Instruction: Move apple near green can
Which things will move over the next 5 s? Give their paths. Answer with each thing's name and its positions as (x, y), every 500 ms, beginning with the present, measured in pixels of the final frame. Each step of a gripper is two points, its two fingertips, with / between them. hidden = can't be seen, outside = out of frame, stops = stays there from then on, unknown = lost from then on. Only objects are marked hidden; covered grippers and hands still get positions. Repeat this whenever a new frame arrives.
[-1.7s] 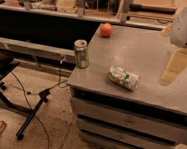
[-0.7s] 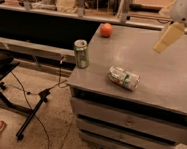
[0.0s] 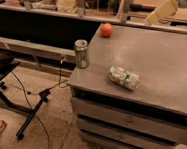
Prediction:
robot gripper: (146, 23)/(155, 0) (139, 23)/(148, 0) (128, 20)/(138, 1) (116, 17)/(126, 1) (110, 17)/(120, 3) (107, 18)/(117, 5) (104, 17)/(113, 7) (104, 22)/(113, 11) (104, 27)/(112, 16) (103, 30)/(111, 19) (102, 33)/(109, 22)

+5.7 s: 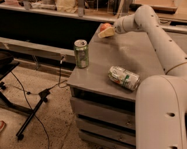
red apple: (106, 30) (104, 30) (102, 30) (107, 24) (117, 20) (116, 23) (116, 33) (116, 43) (111, 47) (107, 52) (104, 54)
robot gripper: (99, 36)/(106, 25) (99, 34)/(103, 26) (99, 34)/(102, 26) (104, 28)/(107, 19) (115, 25)/(117, 14) (114, 28)/(116, 17) (115, 39)/(116, 26) (115, 49)/(115, 36) (111, 54)/(111, 39) (107, 58)/(107, 43) (105, 61)/(104, 45)

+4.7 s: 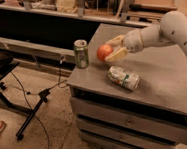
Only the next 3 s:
red apple: (105, 53) (103, 55) (101, 56) (101, 55) (102, 58) (103, 58) (104, 58)
robot gripper: (106, 60)/(105, 45) (104, 61)/(103, 46) (102, 62)/(101, 47) (102, 62)/(101, 44) (102, 65)/(103, 40) (107, 63)/(107, 35) (111, 62)/(112, 30)

